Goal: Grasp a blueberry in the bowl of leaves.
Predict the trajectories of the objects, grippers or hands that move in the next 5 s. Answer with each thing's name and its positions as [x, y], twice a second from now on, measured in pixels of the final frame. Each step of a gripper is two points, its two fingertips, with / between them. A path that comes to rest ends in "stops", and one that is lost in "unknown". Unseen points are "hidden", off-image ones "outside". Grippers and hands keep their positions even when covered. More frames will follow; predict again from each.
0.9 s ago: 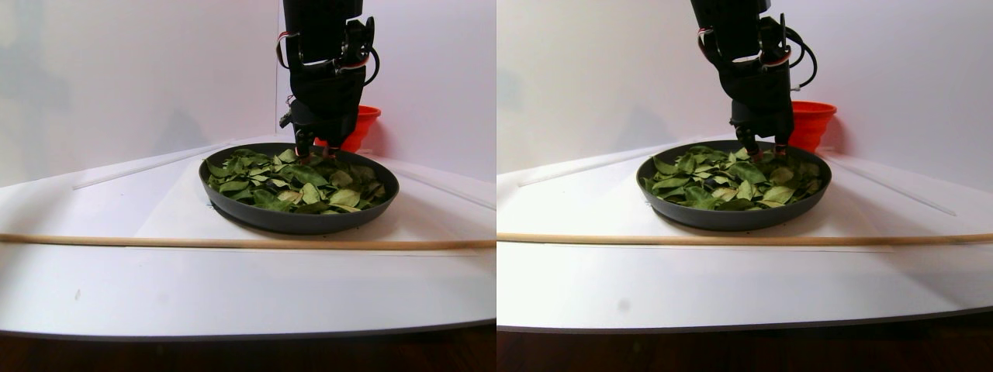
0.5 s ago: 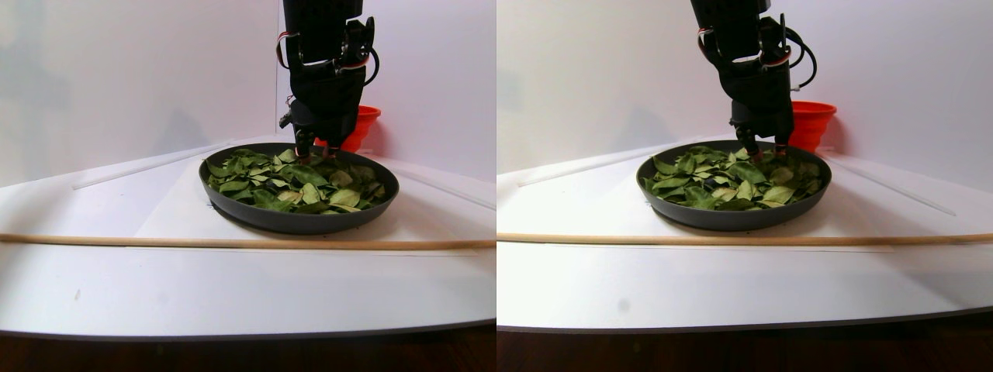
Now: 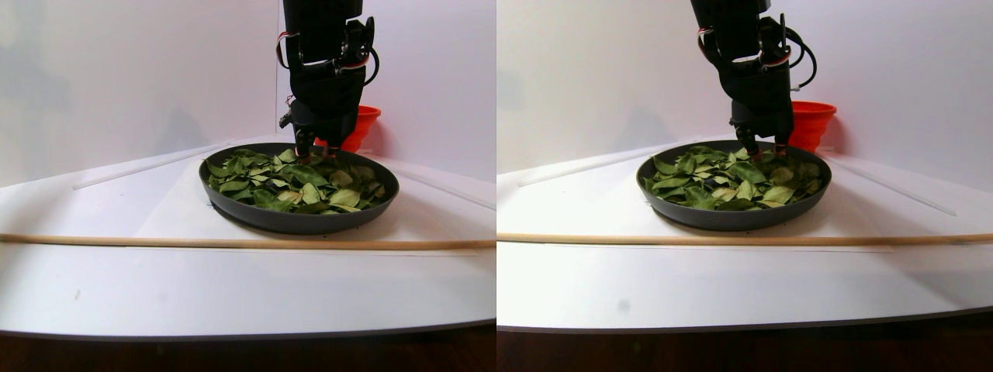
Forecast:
black robot gripper: [304, 160]/[332, 157] [301, 160]/[329, 157] [295, 152]/[320, 149] [287, 153]/[311, 150] [278, 156]/[302, 153] [269, 155]/[292, 152] [260, 156]/[283, 153] [254, 157]/[277, 154] [250, 157]/[274, 154] stops

